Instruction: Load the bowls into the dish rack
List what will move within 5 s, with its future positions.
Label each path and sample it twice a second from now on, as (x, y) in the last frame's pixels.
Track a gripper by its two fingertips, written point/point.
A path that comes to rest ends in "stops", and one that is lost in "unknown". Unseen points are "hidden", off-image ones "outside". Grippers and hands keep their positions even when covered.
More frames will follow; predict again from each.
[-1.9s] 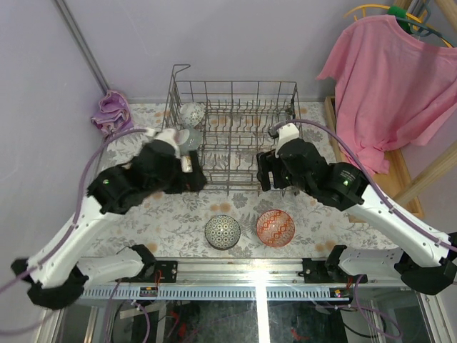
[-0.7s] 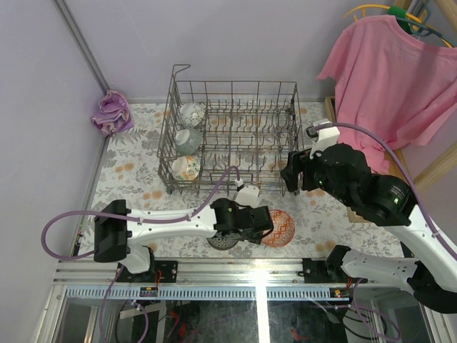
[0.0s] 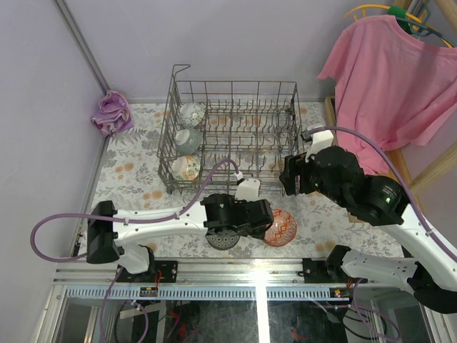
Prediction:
blue zigzag bowl with red interior: (278, 227) (278, 227) (278, 227) (278, 227) (279, 223) (281, 217) (283, 210) (292, 170) (300, 134) (294, 138) (290, 141)
left gripper: (264, 228)/(263, 221) (281, 231)/(283, 214) (296, 235)/(300, 219) (294, 232)/(298, 223) (293, 225)/(295, 220) (293, 219)/(295, 214) (293, 212)/(295, 207) (298, 170)/(299, 166) (302, 130)/(301, 127) (296, 134)/(295, 131) (291, 138)/(290, 135)
right gripper: (288, 194)/(303, 192) (294, 194)/(308, 193) (325, 196)/(338, 199) (337, 199)/(350, 202) (338, 199)/(350, 203) (337, 199)/(349, 203) (336, 199)/(348, 203) (334, 198)/(347, 201) stops

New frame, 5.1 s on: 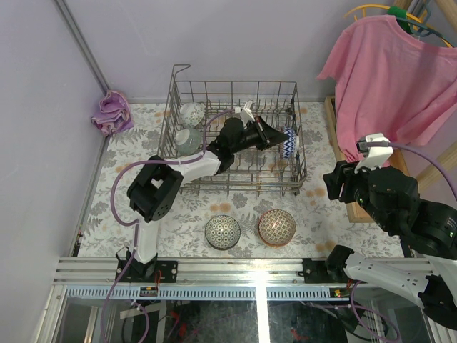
blue zigzag bowl with red interior: (288, 142) (284, 146) (283, 147) (281, 149) (275, 154) (273, 155) (273, 155) (273, 155) (273, 155) (274, 153) (275, 146)
left gripper: (289, 139)/(288, 136) (284, 141)/(283, 139) (283, 143)/(282, 141) (281, 145)/(280, 142) (278, 146)/(277, 143) (282, 149)/(284, 145) (285, 152)/(292, 146) (283, 151)/(289, 146) (283, 150)/(289, 145) (284, 149)/(287, 146) (284, 145)/(287, 142)
right gripper: (331, 199)/(343, 202) (328, 199)/(340, 201) (325, 198)/(337, 200) (322, 198)/(335, 200) (319, 197)/(331, 199) (317, 198)/(329, 199) (321, 201)/(333, 202) (330, 208)/(343, 210) (335, 214)/(347, 216) (336, 216)/(348, 218) (332, 216)/(344, 218)

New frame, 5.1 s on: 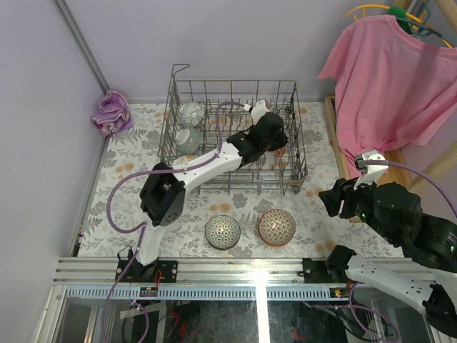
blue zigzag bowl with red interior: (275, 143) (282, 136) (286, 135) (284, 142) (283, 146) (281, 151) stops
left gripper: (284, 143)/(287, 140) (287, 136)/(287, 133) (287, 134)/(286, 132) (284, 139)/(283, 137) (282, 143)/(282, 140) (282, 147)/(281, 145) (281, 148)/(280, 145) (279, 150)/(283, 146) (277, 146)/(286, 141) (278, 134)/(287, 130) (270, 139)/(280, 134)
right gripper: (331, 216)/(343, 218) (324, 212)/(336, 214) (317, 209)/(328, 210) (310, 206)/(320, 207) (306, 205)/(317, 206) (303, 205)/(314, 205) (302, 204)/(312, 204) (301, 205)/(312, 205) (300, 206)/(312, 206) stops

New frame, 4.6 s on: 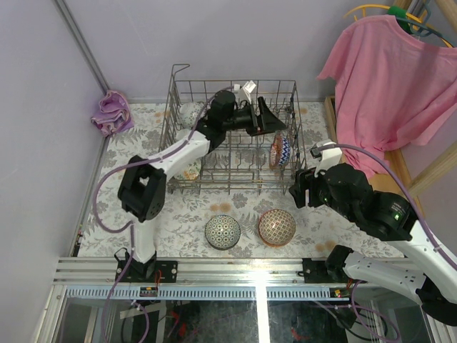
brown lattice patterned bowl: (277, 227) (277, 227) (277, 227) (277, 227) (277, 227) (277, 227) (277, 227) (277, 205) (276, 176) (276, 147) (277, 139)
left gripper: (278, 131)/(287, 127) (266, 149)/(277, 144) (250, 217)/(263, 211) (285, 248)/(297, 227) (302, 250)/(312, 227) (294, 245)/(301, 225) (293, 238)/(297, 228) (289, 211)/(291, 205) (283, 179)/(284, 174) (278, 146)/(277, 143) (277, 136)/(276, 133)
right gripper: (298, 207)/(312, 207) (298, 208)/(316, 205) (304, 207)/(323, 206) (313, 208)/(331, 208) (334, 215)/(354, 217) (336, 216)/(355, 218) (334, 215)/(353, 218) (331, 215)/(350, 217) (329, 214)/(347, 216) stops

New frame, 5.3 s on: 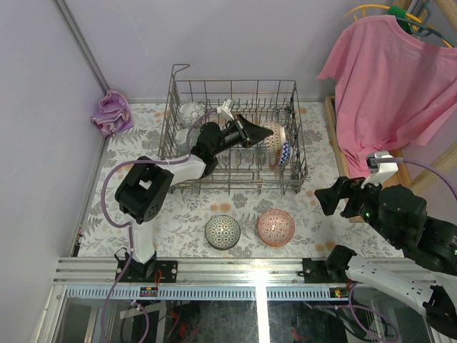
brown lattice patterned bowl: (274, 136) (270, 143) (270, 144) (270, 144) (269, 146) (268, 153) (270, 153) stops
left gripper: (273, 134)/(273, 131) (270, 138)/(270, 136) (270, 139)/(269, 137) (270, 140)/(269, 137) (270, 143)/(269, 140) (269, 150)/(268, 147) (270, 150)/(269, 148) (272, 150)/(271, 147) (273, 150)/(272, 148) (271, 151)/(271, 149) (266, 153)/(271, 149)
right gripper: (327, 214)/(344, 217) (320, 212)/(338, 213) (312, 209)/(330, 210) (304, 206)/(322, 206) (300, 205)/(317, 205) (301, 206)/(317, 206) (301, 207)/(317, 207) (298, 206)/(315, 206) (293, 204)/(308, 202) (290, 202)/(306, 201) (288, 203)/(304, 202)

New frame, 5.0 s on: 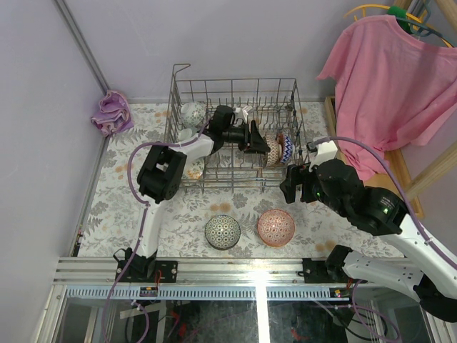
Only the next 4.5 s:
red floral patterned bowl: (276, 228) (276, 228) (276, 228) (276, 228) (276, 228) (276, 228) (276, 228) (278, 226) (293, 213) (293, 213)
left gripper: (266, 153)/(271, 149) (264, 150)/(270, 147) (259, 145)/(267, 143) (261, 181)/(270, 177) (263, 217)/(274, 211) (287, 241)/(297, 222) (297, 239)/(305, 217) (294, 234)/(300, 217) (294, 224)/(298, 218) (294, 224)/(298, 218)
right gripper: (288, 203)/(304, 202) (288, 203)/(304, 202) (288, 204)/(305, 203) (292, 206)/(310, 205) (297, 207)/(315, 207) (308, 209)/(327, 210) (317, 210)/(335, 211) (318, 211)/(336, 212) (314, 211)/(331, 211) (311, 210)/(328, 211)

